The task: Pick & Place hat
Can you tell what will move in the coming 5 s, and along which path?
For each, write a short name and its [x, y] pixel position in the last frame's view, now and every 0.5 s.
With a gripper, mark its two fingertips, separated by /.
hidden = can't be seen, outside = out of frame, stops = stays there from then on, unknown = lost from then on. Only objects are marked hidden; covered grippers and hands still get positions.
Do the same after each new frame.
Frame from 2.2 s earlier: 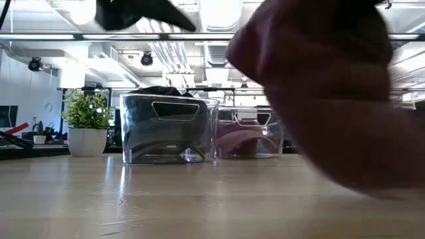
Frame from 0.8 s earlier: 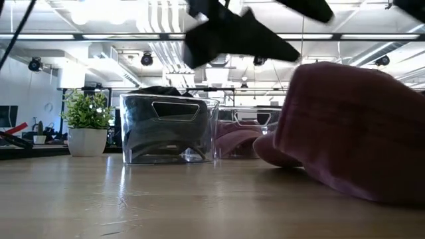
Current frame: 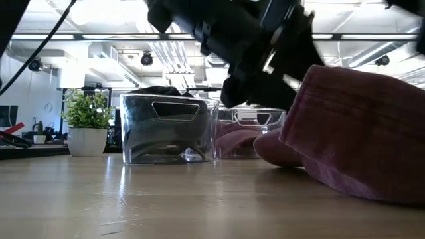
maroon baseball cap: [355, 135] [354, 137] [352, 140] [349, 143] [349, 143] [349, 143] [350, 143] [348, 135] [328, 81] [297, 20] [271, 56]
robot's left gripper: [315, 109]/[339, 92] [289, 139]/[308, 131] [269, 162]/[287, 157] [273, 123]/[291, 109] [271, 62]/[261, 55] [276, 93]/[271, 105] [287, 140]/[282, 162] [295, 158]/[295, 161] [312, 75]/[312, 75] outside [249, 60]/[249, 60]
robot's right gripper: outside [389, 140]/[371, 141] [414, 173]/[411, 169] [412, 141]/[406, 139] [399, 118]/[395, 119] [397, 102]/[389, 107] [390, 89]/[382, 96] [386, 78]/[377, 86] [394, 2]/[398, 13] outside outside

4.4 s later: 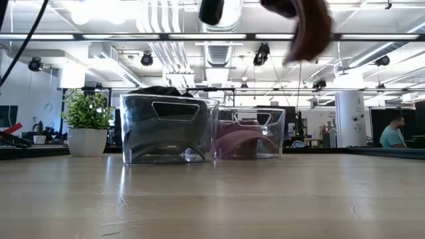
maroon baseball cap: [302, 13] [277, 49] [251, 84] [235, 107] [234, 109] [235, 113] [236, 116] [238, 116] [238, 117] [238, 119] [240, 121]
clear bin with dark caps: [169, 129] [169, 129] [169, 129] [158, 128] [135, 128] [127, 128] stops
robot's left gripper: outside [252, 50]/[252, 50] [242, 82]/[242, 82] [237, 98]/[240, 92] [220, 102]/[228, 93] [202, 107]/[212, 102] [201, 115]/[211, 111] [204, 117]/[213, 114] [200, 93]/[208, 90] [210, 117]/[218, 115] [214, 115]/[222, 113]
robot's right gripper: outside outside outside/[374, 1] outside/[375, 6] [373, 5]/[378, 12] [373, 8]/[378, 15] [362, 8]/[367, 16] [314, 24]/[320, 29] [283, 45]/[289, 49] [271, 87]/[276, 88] [270, 104]/[275, 105]

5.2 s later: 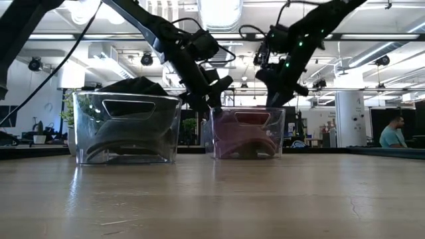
maroon baseball cap: [240, 122] [242, 123] [243, 125] [244, 126] [244, 126] [250, 128] [243, 129] stops
clear bin with maroon caps: [248, 133] [250, 133] [252, 133] [254, 133] [254, 133] [258, 133] [245, 133] [240, 133] stops
robot's left gripper: [213, 117]/[221, 115] [215, 123]/[223, 121] [219, 123]/[227, 121] [219, 103]/[227, 101] [209, 116]/[216, 115] [214, 129]/[220, 129] [211, 96]/[218, 96] [202, 38]/[209, 33] [205, 16]/[210, 4] [91, 31]/[99, 12] [60, 124]/[76, 116]
robot's right gripper: [266, 110]/[270, 110] [245, 116]/[248, 117] [248, 140]/[251, 141] [254, 118]/[257, 119] [257, 118]/[260, 119] [258, 123]/[261, 124] [258, 108]/[262, 109] [264, 62]/[266, 65] outside/[290, 9] [279, 17]/[276, 31] [270, 44]/[269, 57]

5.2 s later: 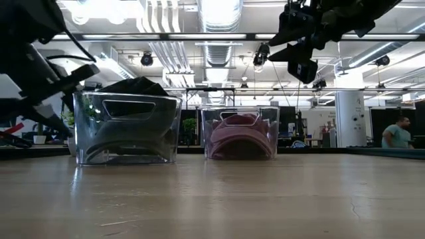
clear bin with dark caps: [127, 128] [153, 129] [158, 129] [159, 130] [164, 131] [169, 133] stops
clear bin with maroon caps: [240, 133] [243, 133] [243, 133] [244, 133] [246, 133] stops
robot's left gripper: [71, 132]/[85, 125] [111, 122]/[122, 115] [133, 62]/[140, 47] [102, 117]/[117, 106] [123, 127]/[136, 120] [128, 116]/[141, 110] [168, 20]/[174, 4] outside outside [139, 20]/[140, 3] [141, 6]/outside
robot's right gripper: [269, 46]/[269, 58] [269, 45]/[268, 58] [269, 45]/[269, 57] [270, 46]/[270, 58] [270, 46]/[270, 58] [295, 81]/[296, 91] [286, 28]/[284, 39] outside/[308, 11] outside/[350, 13] [370, 32]/[359, 46] [400, 24]/[383, 39]

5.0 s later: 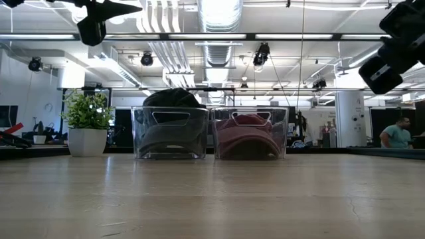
robot's left gripper: [141, 6]/outside [141, 6]/outside outside outside [115, 40]/[115, 30] [112, 60]/[112, 54] [112, 73]/[113, 69] stops
robot's right gripper: [400, 24]/[383, 39] [419, 3]/[395, 22] [419, 4]/[396, 22] [418, 4]/[396, 22] [419, 4]/[396, 23] [417, 6]/[396, 24] [418, 6]/[395, 25] [418, 6]/[395, 24] [418, 6]/[395, 24] [398, 19]/[376, 29] [397, 20]/[378, 30]

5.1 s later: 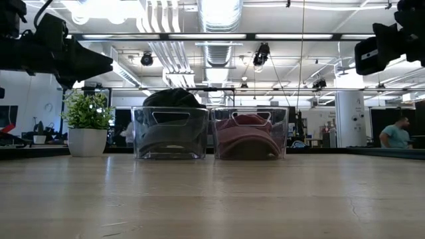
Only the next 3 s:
robot's right gripper: [397, 17]/[377, 27] [370, 34]/[355, 43] [366, 38]/[353, 46] stops

